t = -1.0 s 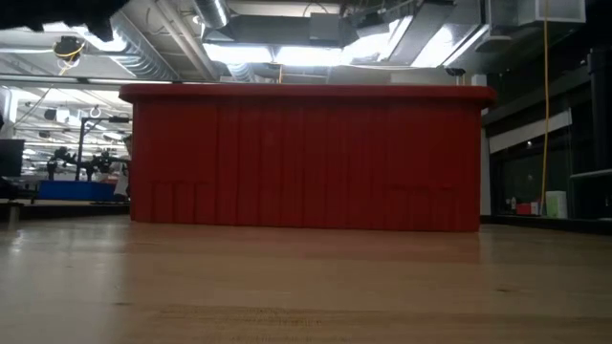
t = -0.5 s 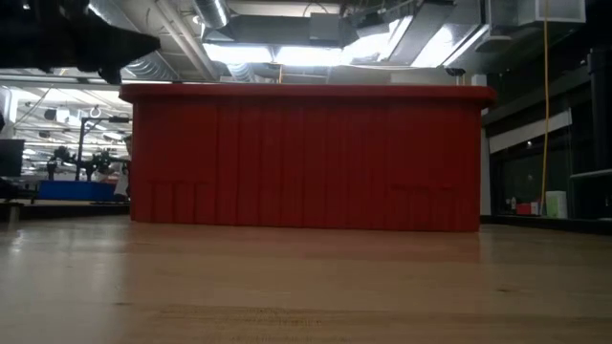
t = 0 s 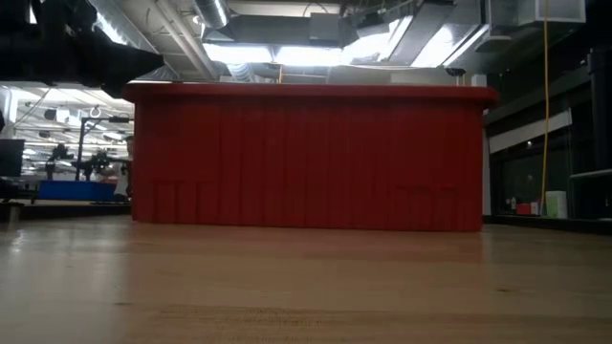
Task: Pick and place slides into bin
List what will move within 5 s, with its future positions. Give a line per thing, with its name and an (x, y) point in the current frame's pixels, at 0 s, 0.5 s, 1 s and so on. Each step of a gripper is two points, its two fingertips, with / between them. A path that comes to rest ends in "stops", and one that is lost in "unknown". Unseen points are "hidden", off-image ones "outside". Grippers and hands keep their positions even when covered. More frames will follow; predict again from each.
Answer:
right gripper: outside outside outside outside outside (545, 54)/(519, 5) (545, 64)/(518, 18) (544, 82)/(515, 40) (543, 96)/(513, 57) stops

